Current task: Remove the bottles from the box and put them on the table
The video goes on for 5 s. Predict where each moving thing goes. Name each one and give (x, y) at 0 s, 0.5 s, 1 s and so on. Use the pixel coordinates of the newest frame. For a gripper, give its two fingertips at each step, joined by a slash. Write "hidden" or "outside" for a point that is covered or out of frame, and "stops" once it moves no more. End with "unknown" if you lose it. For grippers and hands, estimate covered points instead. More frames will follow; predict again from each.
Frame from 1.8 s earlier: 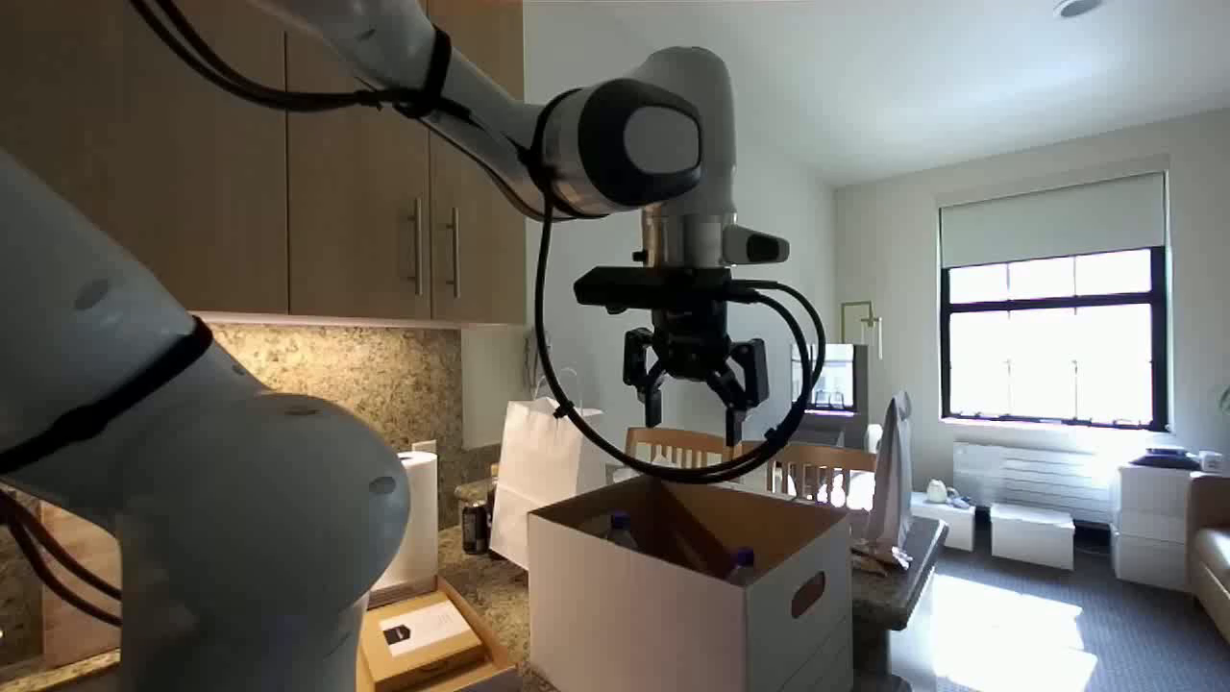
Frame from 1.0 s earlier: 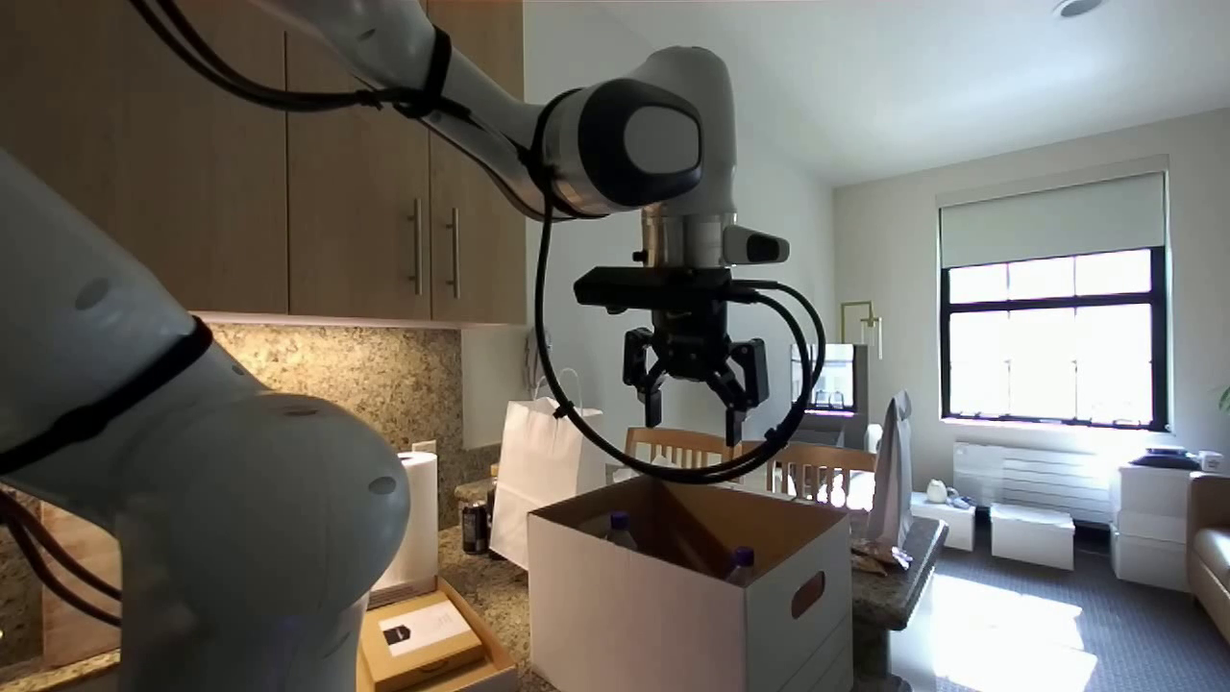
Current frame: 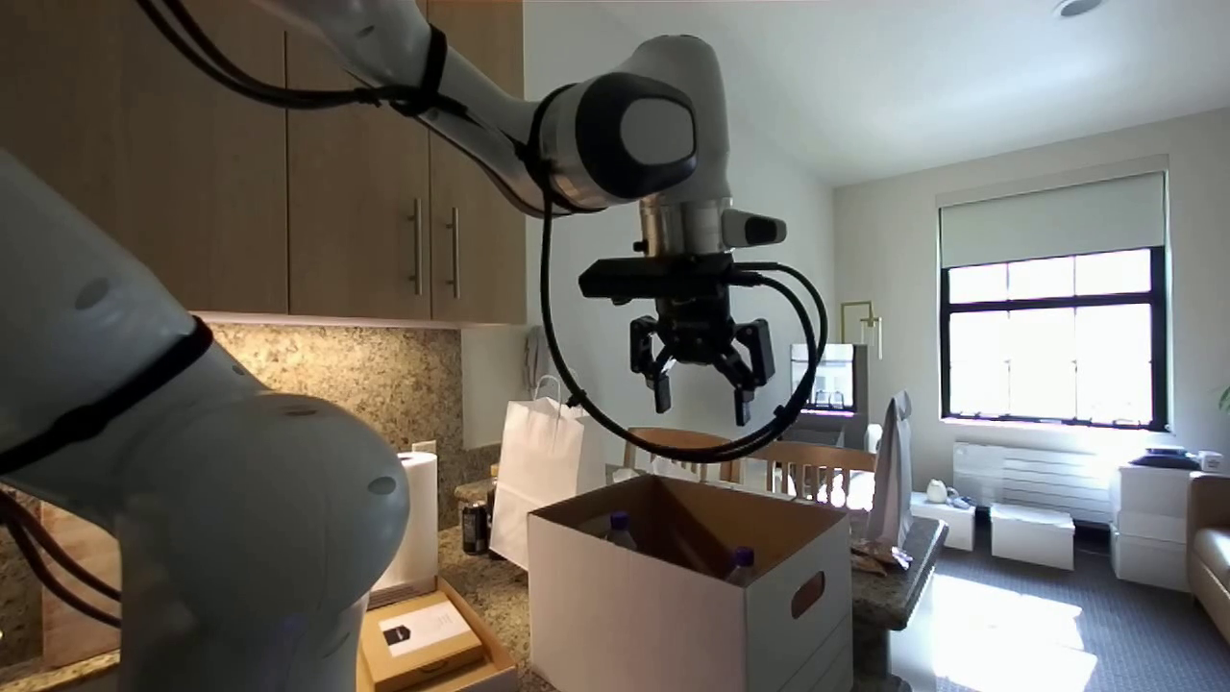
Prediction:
gripper: (740, 423)/(667, 413) (777, 430)/(711, 423) (782, 438)/(720, 428) (772, 416)/(709, 416) (724, 411)/(668, 425) (729, 459)/(673, 473) (739, 458)/(683, 469) (771, 506)/(717, 502) (740, 538)/(690, 528) (773, 573)/(721, 559) (762, 565)/(711, 553)

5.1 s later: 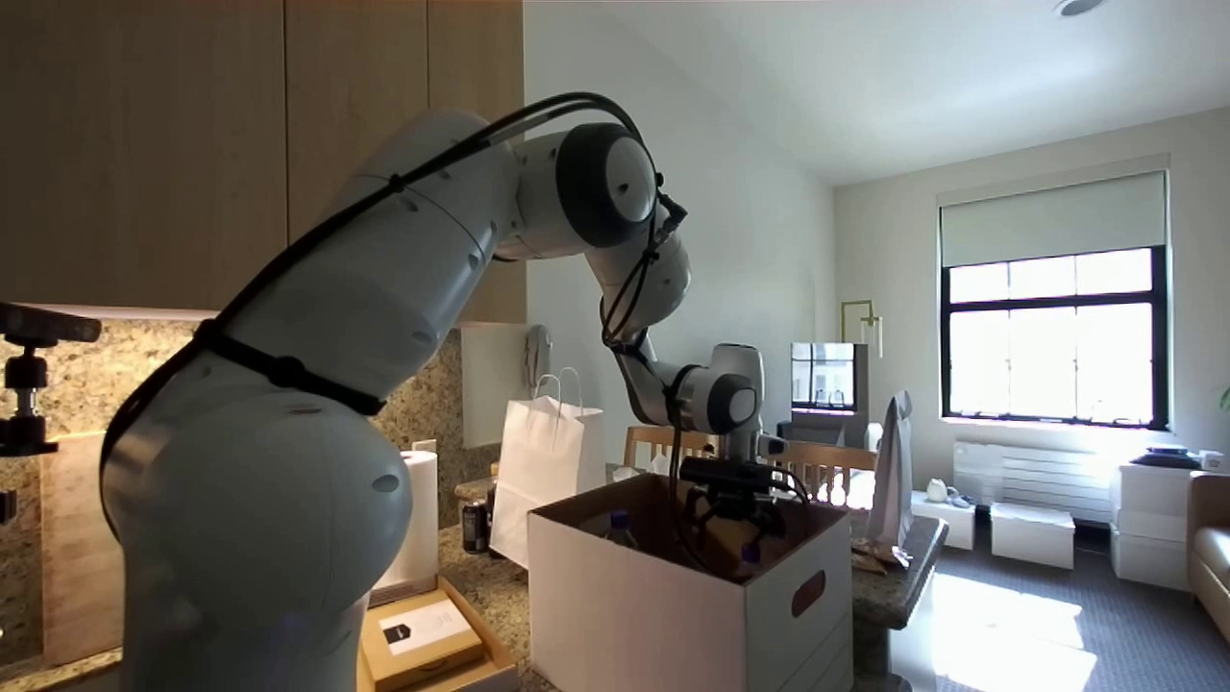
gripper: (755, 561)/(703, 549) (747, 539)/(696, 532) (743, 537)/(691, 531) (760, 556)/(705, 547) (757, 571)/(712, 563) (740, 574)/(723, 570) (752, 573)/(723, 568) (768, 556)/(715, 549) (754, 579)/(709, 572) (748, 583)/(730, 580) (742, 574)/(738, 573)

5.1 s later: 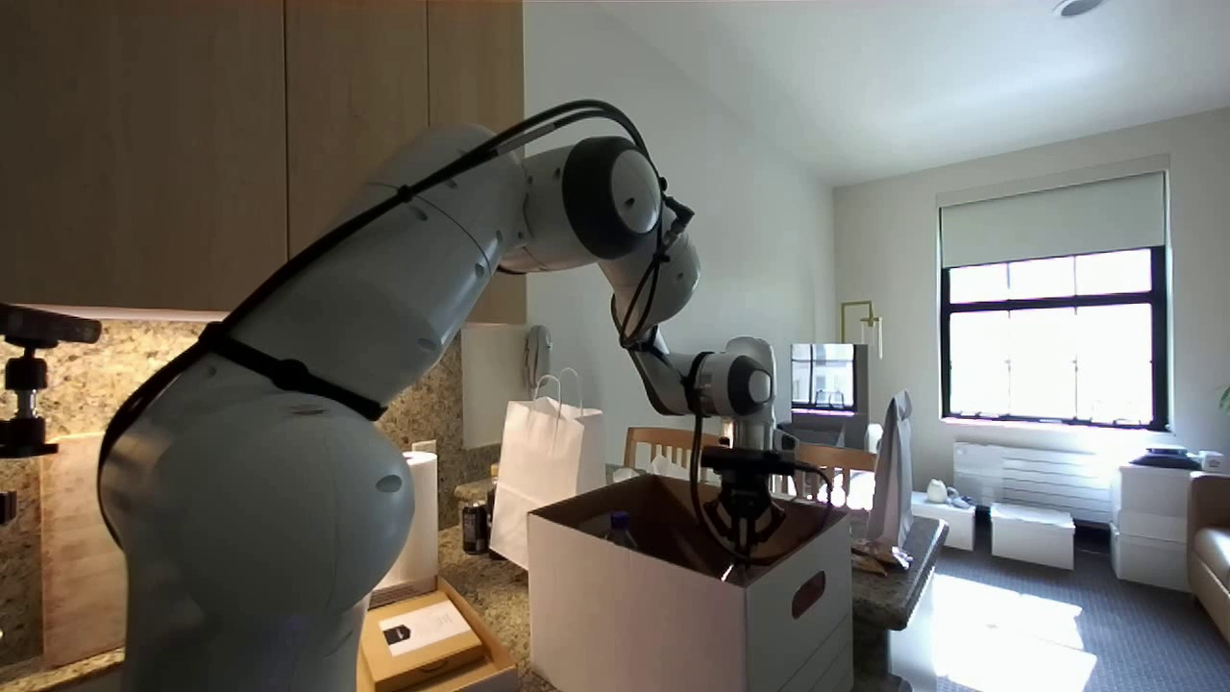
gripper: (746, 568)/(738, 567) (750, 561)/(717, 559) (761, 554)/(707, 550) (751, 565)/(719, 562) (737, 572)/(733, 572) (744, 571)/(731, 569) (760, 554)/(720, 552) (764, 540)/(711, 537) (769, 560)/(717, 552) (769, 577)/(733, 569) (765, 573)/(739, 569)

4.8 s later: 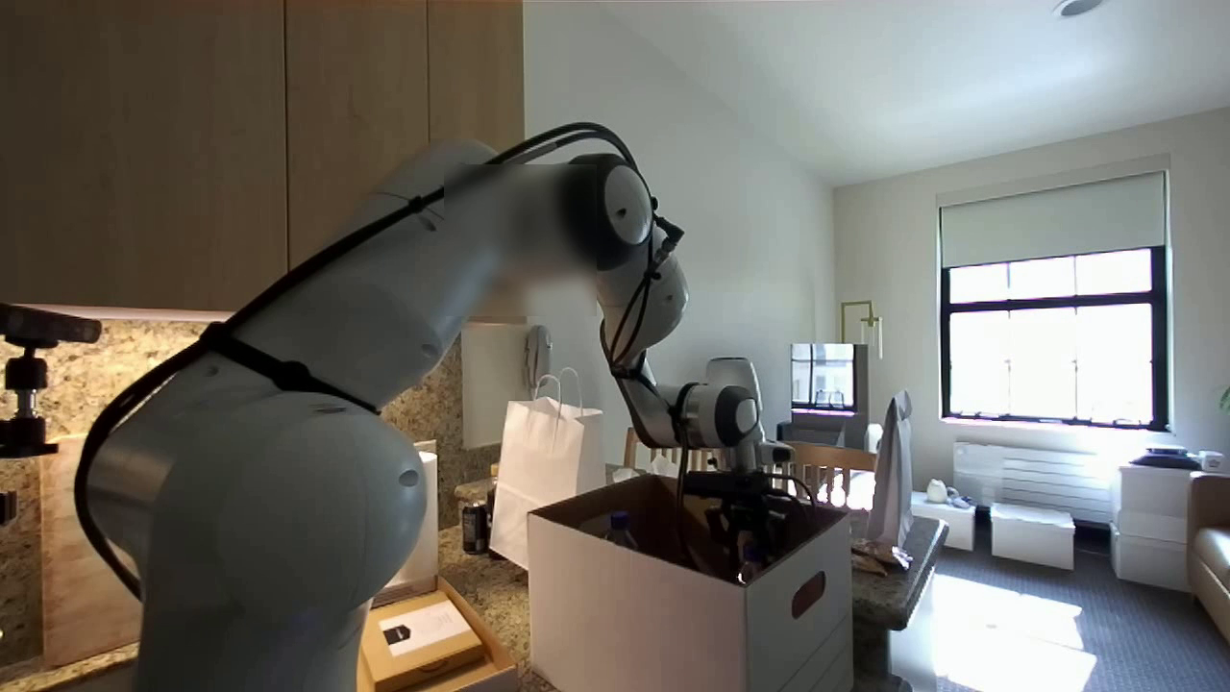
clear water bottle with blue cap: (744, 613) (744, 613) (742, 613) (706, 573) hidden hidden hidden hidden hidden hidden hidden
gripper: (766, 575)/(737, 569) (764, 573)/(740, 570) (763, 573)/(739, 570) (723, 537)/(697, 533) (661, 450)/(635, 446) (563, 392)/(537, 389) (539, 393)/(500, 391) (592, 416)/(544, 411) (693, 433)/(639, 439) (758, 470)/(706, 488) (806, 527)/(750, 537)

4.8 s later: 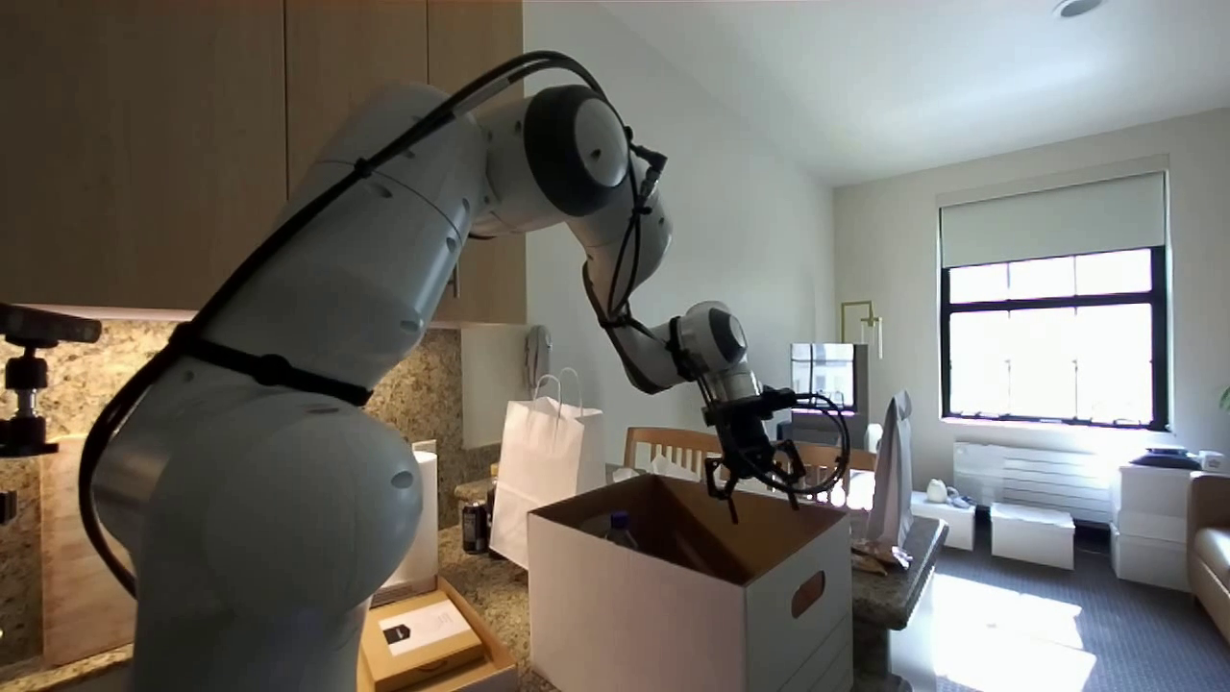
gripper: (792, 508)/(737, 522) (808, 545)/(752, 552) (795, 576)/(738, 572) (791, 580)/(747, 570) (799, 569)/(770, 563) (805, 575)/(754, 563) (791, 577)/(764, 571) (780, 567)/(777, 566) (789, 552)/(774, 549) (801, 569)/(758, 562) (806, 577)/(750, 567)

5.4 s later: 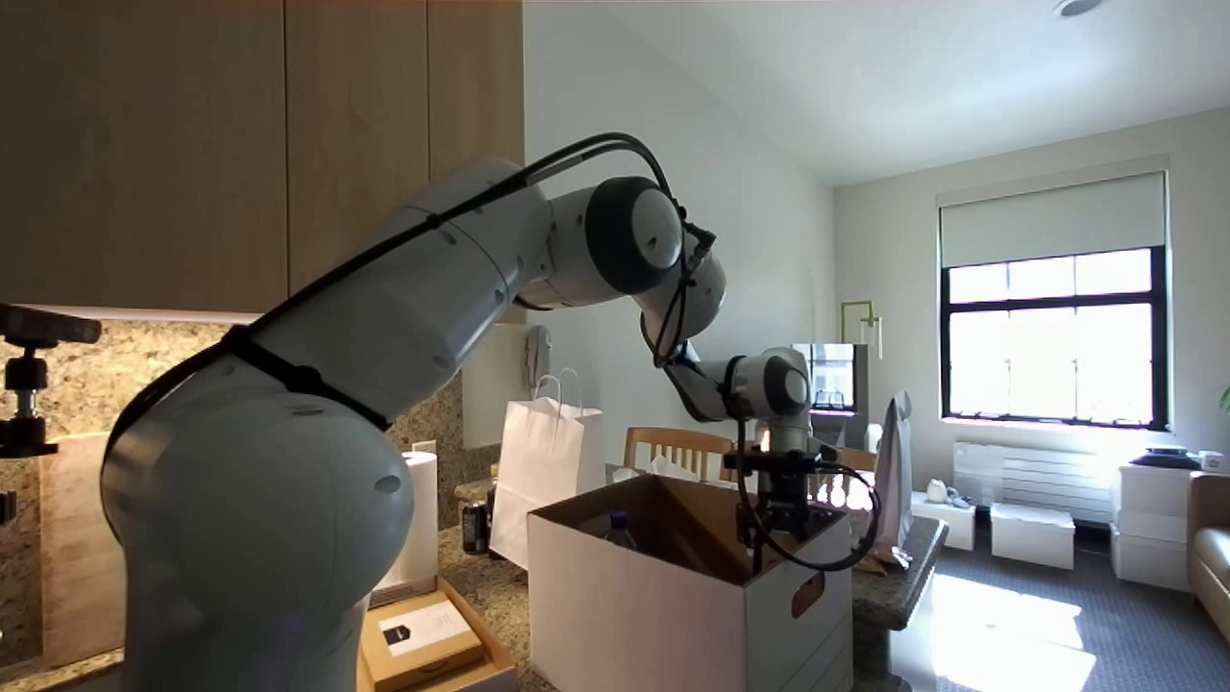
clear water bottle with blue cap: hidden (775, 620) (771, 613) (749, 564) (691, 469) (596, 391) (498, 416) (473, 512) (446, 578) (436, 594) (442, 581)
gripper: (806, 583)/(760, 576) (801, 577)/(781, 574) (800, 574)/(780, 572) (765, 522)/(744, 520) (712, 411)/(692, 411) (600, 347)/(582, 351) (492, 372)/(477, 376) (477, 469)/(464, 472) (451, 535)/(442, 536) (445, 548)/(435, 548) (454, 533)/(445, 536)

